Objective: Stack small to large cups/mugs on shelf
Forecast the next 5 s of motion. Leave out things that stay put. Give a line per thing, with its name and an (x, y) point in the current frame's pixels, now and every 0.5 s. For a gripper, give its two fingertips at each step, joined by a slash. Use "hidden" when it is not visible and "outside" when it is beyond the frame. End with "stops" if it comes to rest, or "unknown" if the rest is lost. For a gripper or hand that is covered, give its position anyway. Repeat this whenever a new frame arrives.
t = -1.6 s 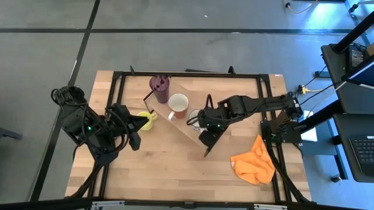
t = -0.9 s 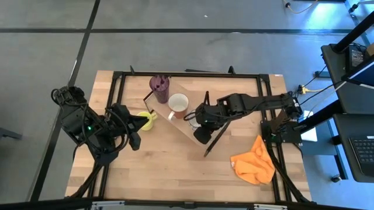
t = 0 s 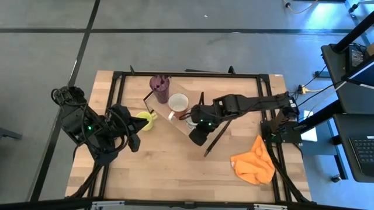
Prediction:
robot's left gripper: (147, 121)/(148, 122) (146, 123)/(147, 125) (146, 125)/(146, 127) (148, 128)/(149, 129) (164, 133)/(165, 134) (177, 132)/(178, 133) (181, 126)/(182, 127) (182, 122)/(183, 123) (182, 120)/(183, 121) (184, 118)/(185, 119) (184, 118)/(185, 118)
robot's right gripper: (198, 134)/(198, 134) (190, 137)/(190, 137) (184, 137)/(184, 137) (196, 111)/(196, 111) (198, 99)/(198, 99) (199, 103)/(199, 103) (195, 104)/(195, 104) (195, 107)/(195, 107) (197, 109)/(197, 109) (198, 109)/(198, 109) (200, 112)/(200, 112)

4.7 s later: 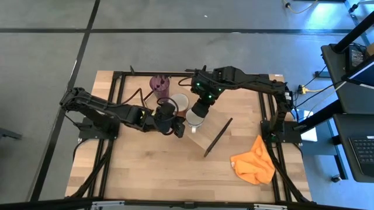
robot's left gripper: (184, 118)/(185, 119) (184, 117)/(185, 118) (184, 116)/(185, 117) (184, 120)/(185, 121) (186, 122)/(187, 123) (186, 120)/(187, 121) (186, 118)/(187, 119) (187, 125)/(187, 126) (174, 134)/(175, 135) (154, 121)/(155, 122) (149, 113)/(150, 114)
robot's right gripper: (198, 110)/(198, 109) (202, 112)/(202, 112) (204, 111)/(204, 111) (196, 106)/(196, 106) (196, 109)/(196, 109) (197, 111)/(197, 111) (200, 111)/(200, 111) (206, 100)/(206, 100) (215, 116)/(215, 116) (216, 122)/(216, 122) (213, 116)/(213, 116)

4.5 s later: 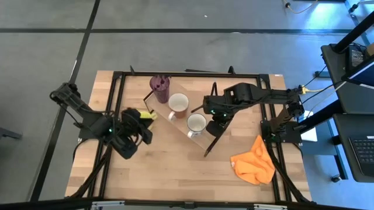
robot's left gripper: (153, 120)/(154, 121) (149, 112)/(150, 113) (148, 111)/(149, 111) (158, 111)/(158, 111) (165, 110)/(165, 110) (168, 107)/(169, 107) (168, 107)/(169, 107) (168, 104)/(169, 105) (168, 104)/(169, 105) (164, 104)/(165, 104) (162, 111)/(162, 112)
robot's right gripper: (216, 122)/(216, 122) (212, 115)/(212, 115) (205, 97)/(205, 97) (202, 95)/(202, 95) (195, 102)/(195, 102) (192, 104)/(193, 104) (188, 109)/(188, 109) stops

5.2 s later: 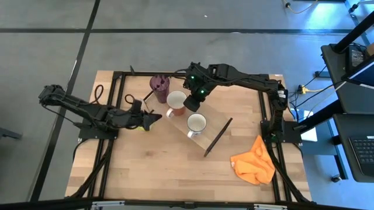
robot's left gripper: (162, 116)/(162, 116) (169, 124)/(169, 125) (172, 119)/(172, 120) (171, 118)/(172, 119) (172, 126)/(172, 127) (172, 127)/(173, 127) (171, 127)/(172, 128) (171, 131)/(172, 132) (172, 133)/(172, 134) (173, 130)/(173, 131) (174, 124)/(175, 125)
robot's right gripper: (187, 107)/(187, 107) (188, 106)/(188, 106) (189, 107)/(189, 106) (190, 107)/(190, 107) (200, 105)/(200, 105) (213, 108)/(213, 108) (213, 127)/(213, 127) (209, 147)/(210, 147) (208, 146)/(208, 145) (211, 137)/(211, 137) (205, 132)/(205, 132)

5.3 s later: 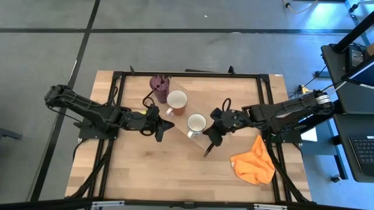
robot's left gripper: (174, 124)/(175, 125) (174, 123)/(174, 124) (174, 124)/(174, 124) (178, 124)/(179, 124) (181, 120)/(181, 120) (186, 120)/(186, 121) (174, 122)/(174, 123) (171, 123)/(172, 124) (168, 124)/(169, 124) stops
robot's right gripper: (203, 133)/(203, 133) (199, 132)/(199, 132) (198, 129)/(198, 129) (201, 130)/(201, 130) (201, 130)/(201, 130) (201, 130)/(201, 130) (205, 126)/(205, 126) (210, 107)/(210, 107) (198, 95)/(198, 95) (187, 96)/(187, 96) (187, 99)/(187, 99)

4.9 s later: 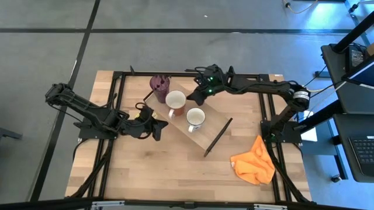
robot's left gripper: (168, 123)/(168, 123) (167, 123)/(167, 123) (166, 128)/(167, 129) (166, 130)/(166, 131) (165, 131)/(166, 132) (165, 133)/(165, 134) (165, 133)/(165, 134) (163, 137)/(163, 138) (161, 139)/(161, 140) stops
robot's right gripper: (186, 98)/(186, 98) (197, 98)/(197, 98) (210, 112)/(210, 112) (205, 127)/(205, 127) (195, 135)/(195, 134) (191, 133)/(191, 133) (194, 139)/(194, 139) (190, 145)/(190, 144) (193, 140)/(193, 140) (192, 134)/(192, 134) (188, 130)/(188, 130)

